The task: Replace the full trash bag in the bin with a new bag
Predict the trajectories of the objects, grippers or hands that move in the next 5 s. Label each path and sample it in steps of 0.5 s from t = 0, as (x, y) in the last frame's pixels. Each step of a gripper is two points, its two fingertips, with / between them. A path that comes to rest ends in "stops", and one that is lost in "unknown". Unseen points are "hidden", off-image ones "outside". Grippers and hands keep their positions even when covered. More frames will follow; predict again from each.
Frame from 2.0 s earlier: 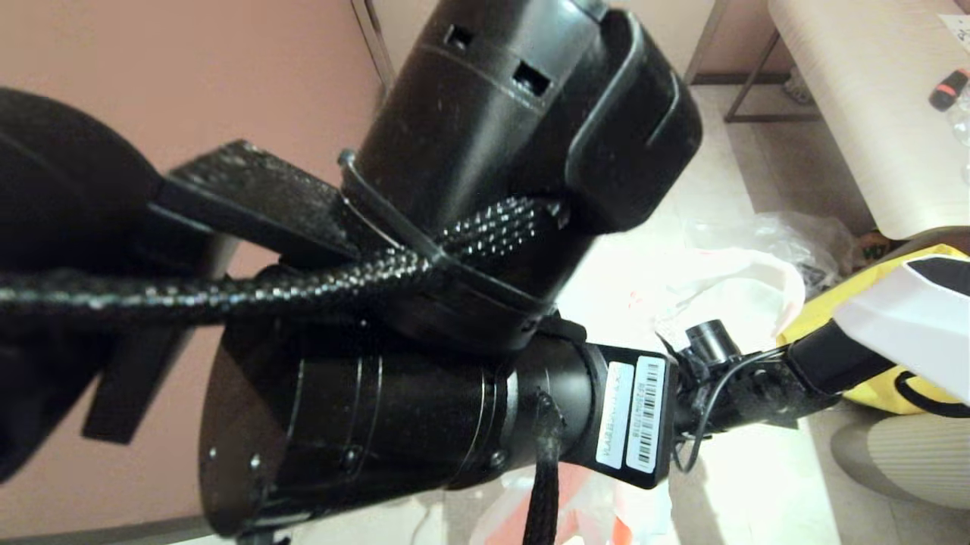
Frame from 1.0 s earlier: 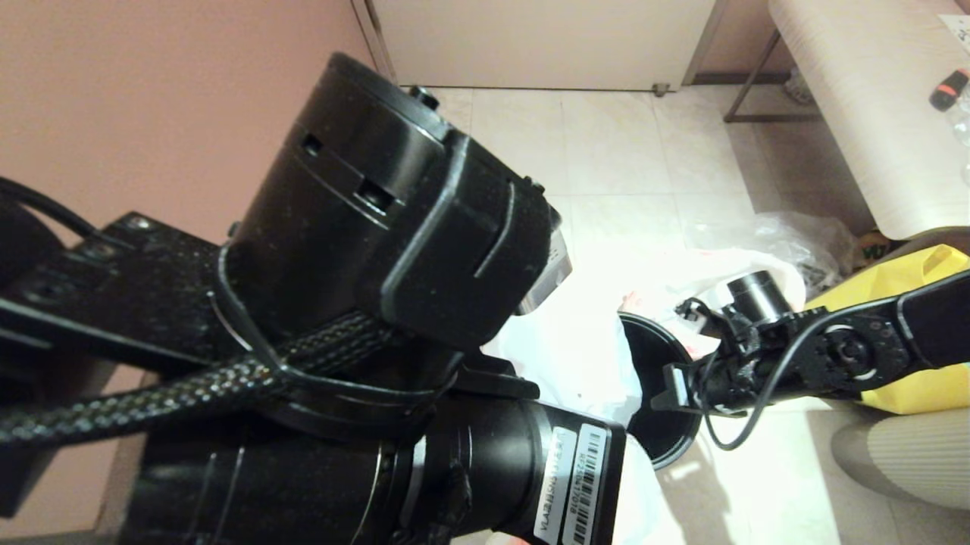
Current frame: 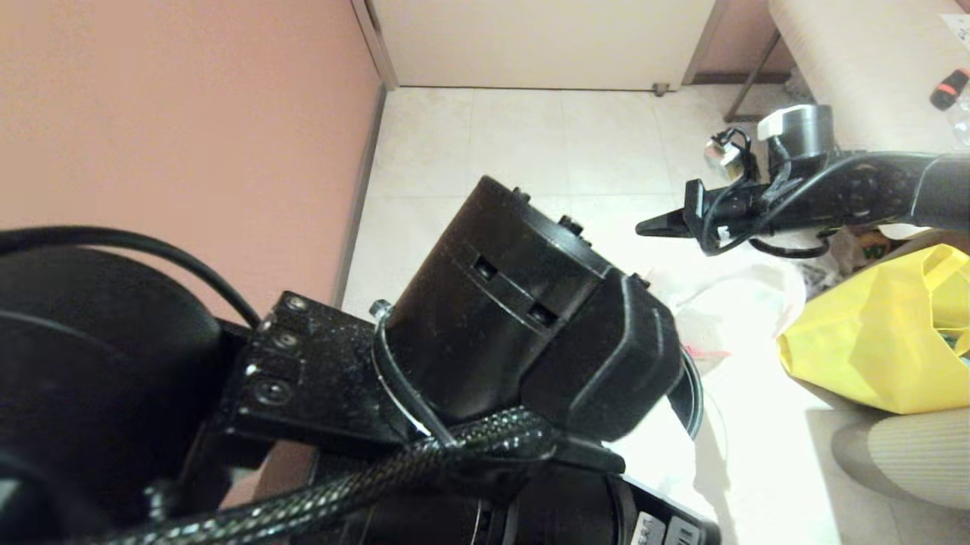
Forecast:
white plastic bag with red print: (599, 447) (597, 440) (596, 434) (595, 430) (606, 431) (616, 418) (637, 390) (650, 358) (666, 347) (663, 329) (657, 320)
robot's left gripper: (672, 527)/(674, 529) (654, 535)/(657, 537) (635, 509)/(637, 510) (619, 461)/(621, 463) (645, 426)/(647, 427) (670, 341)/(672, 341) (705, 266)/(708, 266) (743, 210)/(746, 210) (754, 196)/(757, 196) (759, 173)/(762, 173) (756, 168)/(759, 168)
robot's right gripper: (636, 228)/(637, 228) (602, 250)/(602, 251) (573, 314)/(574, 314) (628, 411)/(628, 412) (674, 389)/(674, 390) (768, 360)/(768, 361) (768, 368)/(769, 368) (803, 369)/(810, 371) (832, 441)/(868, 431) (761, 403)/(819, 382) (731, 404)/(797, 374)

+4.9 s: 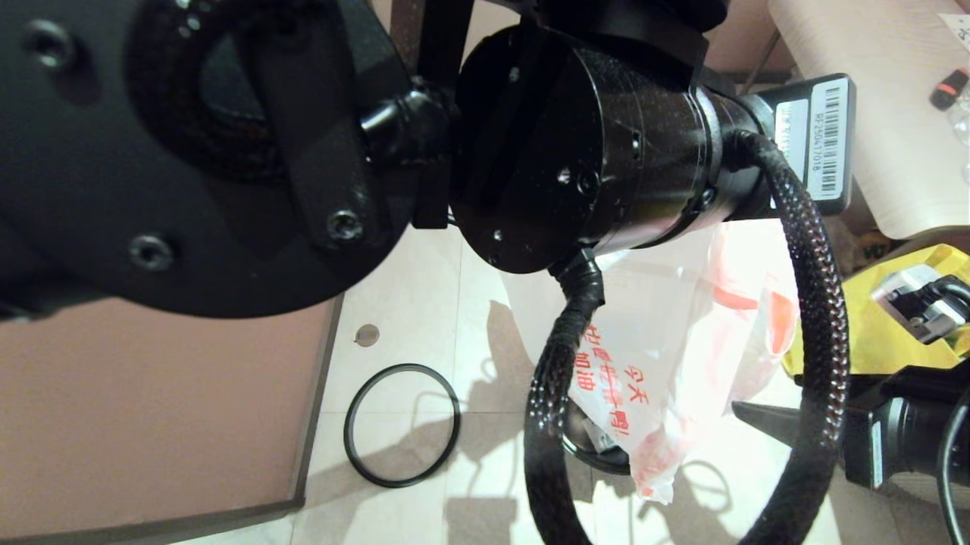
white plastic bag with red print: (656, 322) (661, 308) (651, 281) (629, 239) (639, 232) (743, 245) (743, 295) (727, 368) (702, 381) (654, 349) (626, 354)
robot's left gripper: (756, 169)/(759, 168) (765, 162)/(769, 161) (746, 108)/(750, 108) (715, 65)/(718, 64) (710, 64)/(714, 63) (672, 152)/(675, 152) (585, 265)/(587, 265) (513, 306)/(515, 306) (500, 327)/(502, 327) (558, 291)/(560, 291) (560, 304)/(561, 304)
robot's right gripper: (732, 402)/(798, 373) (707, 393)/(777, 364) (703, 349)/(757, 341) (694, 291)/(696, 291) (727, 293)/(728, 293) (821, 261)/(822, 262) (882, 267)/(883, 268) (912, 314)/(913, 316) (873, 365)/(874, 367) (753, 319)/(754, 320) (693, 335)/(694, 336)

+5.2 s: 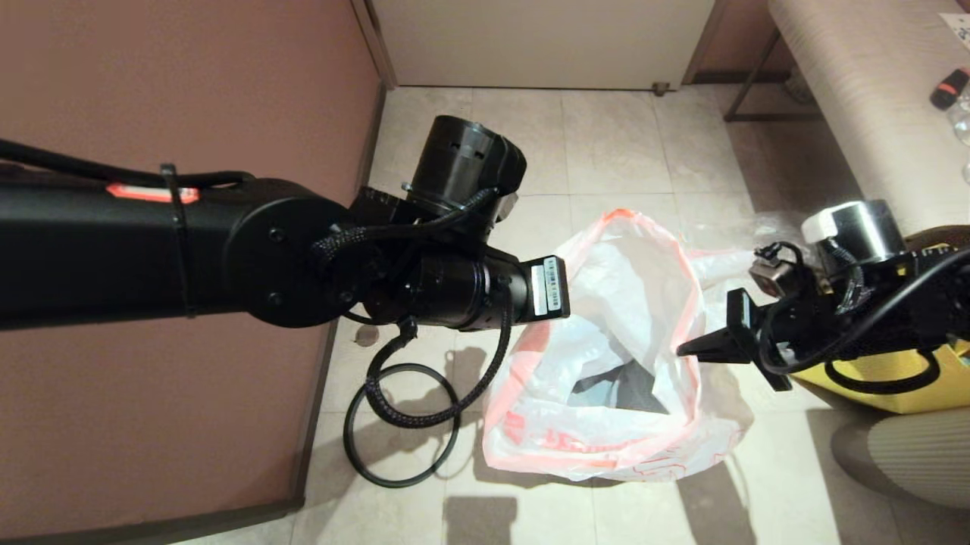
white plastic bag with red print: (617, 360) (612, 384) (621, 394) (622, 400) (616, 404) (625, 405) (640, 404) (653, 404) (631, 417) (623, 426) (621, 428)
robot's left gripper: (549, 304)/(551, 304) (532, 306)/(533, 306) (544, 306)/(545, 305) (548, 309)/(549, 309) (558, 308)/(560, 308) (554, 318)/(556, 318) (554, 318)/(555, 318) (535, 332)/(536, 332) (500, 318)/(508, 317) (457, 341)/(517, 334) (472, 394)/(553, 396)
robot's right gripper: (680, 350)/(680, 351) (676, 402)/(677, 403) (648, 385)/(649, 385) (608, 391)/(609, 391) (593, 413)/(594, 413) (573, 413)/(574, 413) (576, 418)/(577, 418) (622, 412)/(623, 412) (601, 425)/(602, 425) (593, 439)/(594, 438) (591, 441)/(592, 441)

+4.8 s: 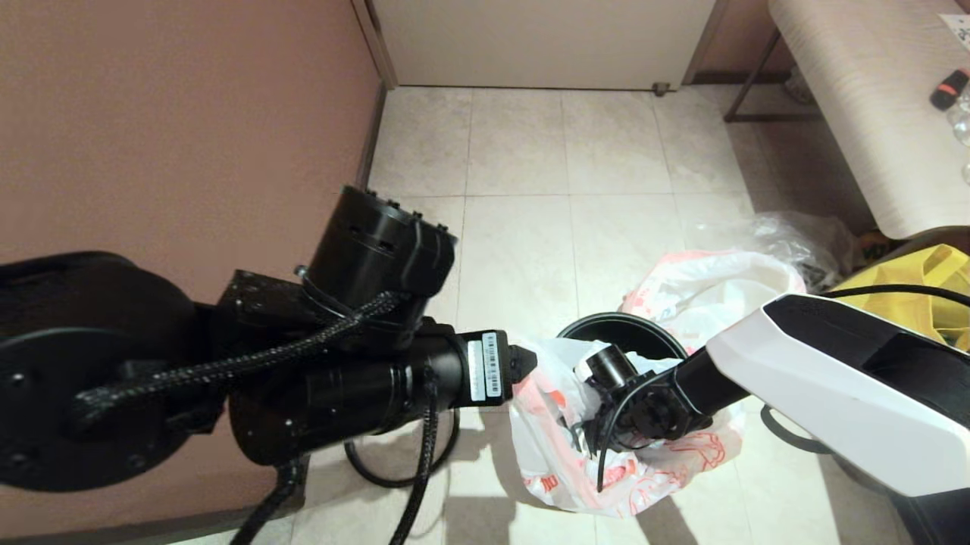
white plastic bag with red print: (621, 428) (620, 428) (618, 428) (612, 424) (612, 424) (624, 417) (635, 411) (644, 403) (643, 392) (638, 376) (624, 373)
robot's left gripper: (455, 364)/(531, 360) (483, 413)/(557, 418) (512, 415)/(514, 415) (499, 397)/(501, 397) (480, 393)/(527, 393) (498, 391)/(500, 391) (487, 397)/(489, 397) (481, 395)/(482, 394) (459, 393)/(460, 393) (445, 368)/(446, 368) (412, 352)/(414, 351)
robot's right gripper: (592, 442)/(593, 441) (589, 439)/(590, 439) (590, 435)/(591, 434) (592, 426)/(593, 426) (591, 422)/(592, 422) (592, 421)/(593, 421) (594, 387)/(595, 387) (659, 376)/(660, 377) (700, 347)/(701, 348) (747, 326)/(748, 328) (723, 321)/(723, 322)

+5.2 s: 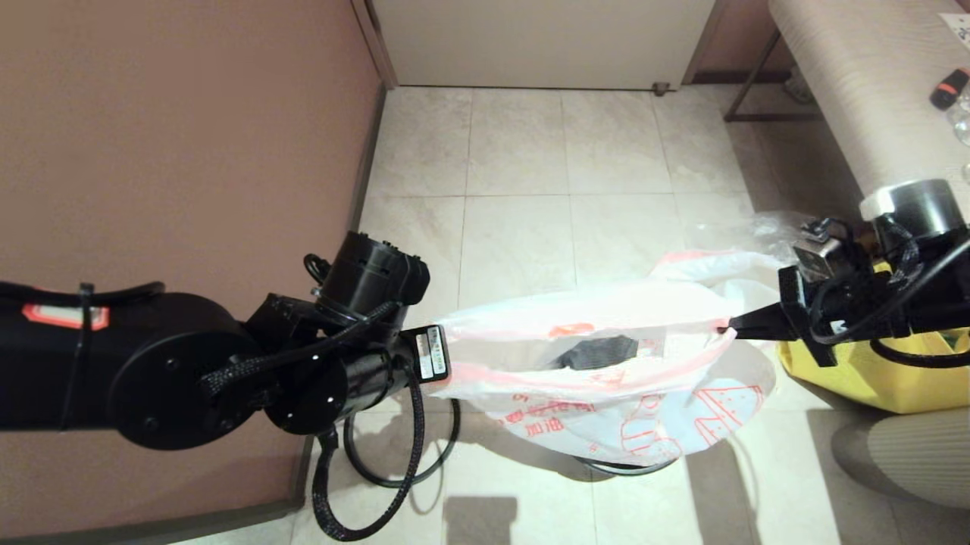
white plastic bag with red print: (618, 374) (607, 387) (591, 391) (562, 392) (541, 393) (551, 395) (561, 396) (577, 398) stops
robot's left gripper: (415, 352)/(417, 352) (411, 348)/(412, 348) (415, 351)/(416, 350) (409, 343)/(410, 343) (412, 340)/(413, 340) (426, 357)/(428, 357) (441, 371)/(443, 371) (520, 363)/(521, 362) (523, 377)/(525, 377) stops
robot's right gripper: (719, 328)/(720, 329) (736, 359)/(737, 360) (675, 396)/(676, 396) (615, 407)/(616, 407) (593, 421)/(594, 421) (609, 406)/(610, 406) (665, 398)/(666, 398) (659, 370)/(684, 374) (616, 370)/(662, 361) (599, 368)/(652, 344) (592, 385)/(647, 350)

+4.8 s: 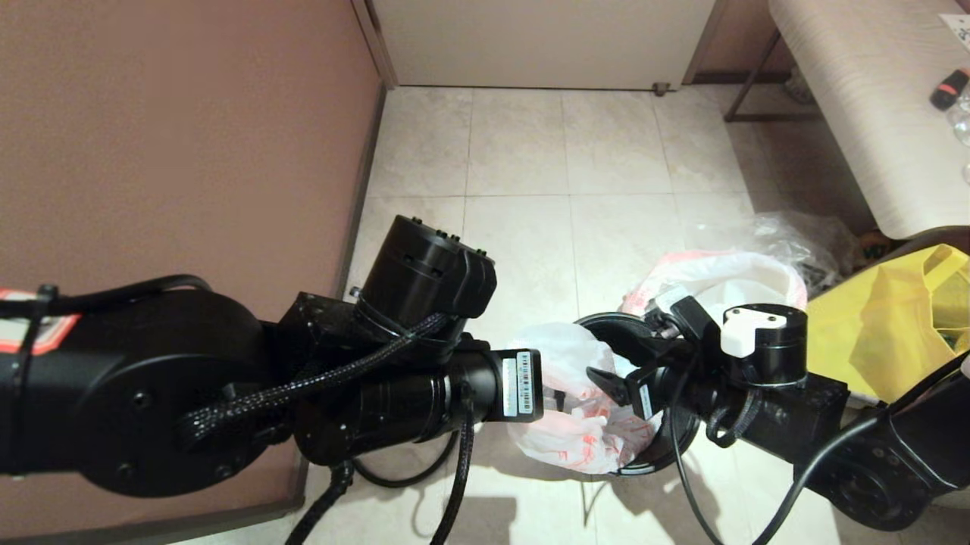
white plastic bag with red print: (577, 398) (576, 397) (577, 395) (582, 393) (590, 388) (600, 379) (611, 367) (610, 373) (607, 371) (609, 365) (627, 375)
robot's left gripper: (522, 377)/(524, 378) (514, 368)/(516, 368) (518, 368)/(519, 368) (516, 367)/(517, 367) (519, 372)/(521, 372) (523, 336)/(524, 336) (512, 326)/(513, 326) (524, 324)/(525, 324) (522, 313)/(523, 313) (527, 298)/(528, 298) (525, 334)/(526, 334)
robot's right gripper: (588, 368)/(644, 338) (580, 401)/(636, 358) (553, 374)/(611, 332) (582, 327)/(649, 301) (635, 316)/(691, 301) (684, 315)/(685, 315) (696, 309)/(697, 309) (692, 322)/(693, 322) (689, 326)/(690, 326) (690, 319)/(691, 319) (718, 320)/(719, 320)

